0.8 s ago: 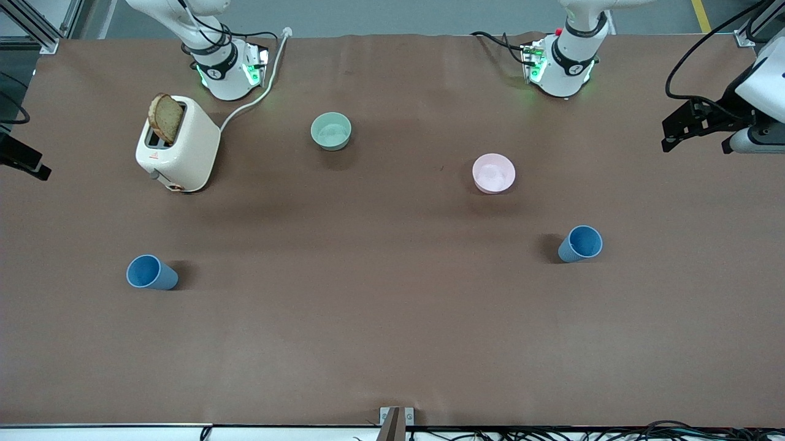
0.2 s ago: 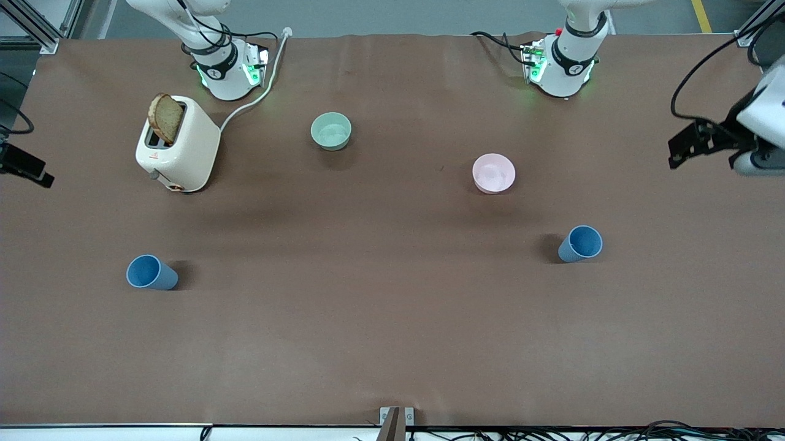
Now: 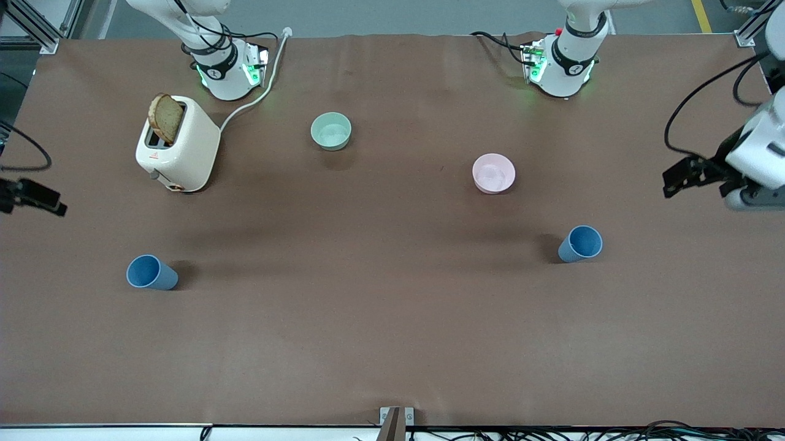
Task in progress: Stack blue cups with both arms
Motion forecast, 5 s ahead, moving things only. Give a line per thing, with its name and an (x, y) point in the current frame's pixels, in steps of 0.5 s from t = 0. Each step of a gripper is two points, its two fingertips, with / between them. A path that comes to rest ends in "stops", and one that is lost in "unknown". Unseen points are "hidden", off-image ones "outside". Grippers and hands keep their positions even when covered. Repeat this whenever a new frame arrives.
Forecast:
blue cup: (151, 273) (151, 273) (151, 273) (152, 273) (139, 273) (116, 277) (130, 257) (212, 232) (298, 206) (367, 197) (396, 197)
blue cup: (580, 244) (580, 244) (580, 244) (581, 242) (563, 245) (478, 227) (408, 219) (394, 218) stops
robot's left gripper: (666, 196)/(718, 195) (615, 237)/(655, 237) (590, 245)/(616, 245) (592, 243)/(598, 243) (586, 248)/(588, 248) (491, 227)/(493, 227) (414, 213)/(416, 213) (403, 214)/(405, 213) (406, 232)/(427, 223) (520, 236)/(563, 222) (608, 206)/(660, 192)
robot's right gripper: (14, 209)/(63, 211) (64, 274)/(104, 272) (109, 275)/(144, 273) (128, 274)/(148, 273) (133, 276)/(134, 276) (99, 280)/(100, 280) (106, 259)/(108, 260) (204, 232)/(205, 232) (279, 208)/(281, 208) (362, 194)/(363, 194) (383, 192)/(384, 192)

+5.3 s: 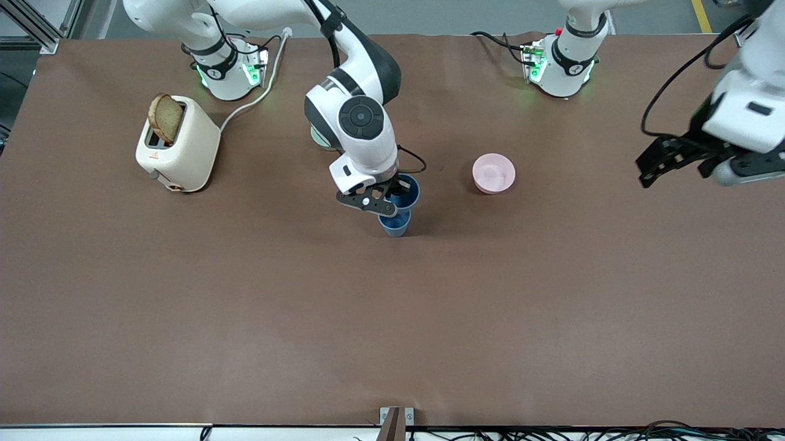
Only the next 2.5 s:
blue cup: (402, 195) (401, 199) (400, 205) (397, 211) stops
robot's left gripper: (645, 184)/(698, 174) (679, 152)/(736, 149) (667, 141)/(721, 140) (656, 138)/(710, 138) stops
robot's right gripper: (386, 193)/(388, 193) (386, 196)/(387, 196) (383, 196)/(389, 198) (363, 199)/(395, 208) (218, 192)/(260, 203) (30, 175)/(75, 185)

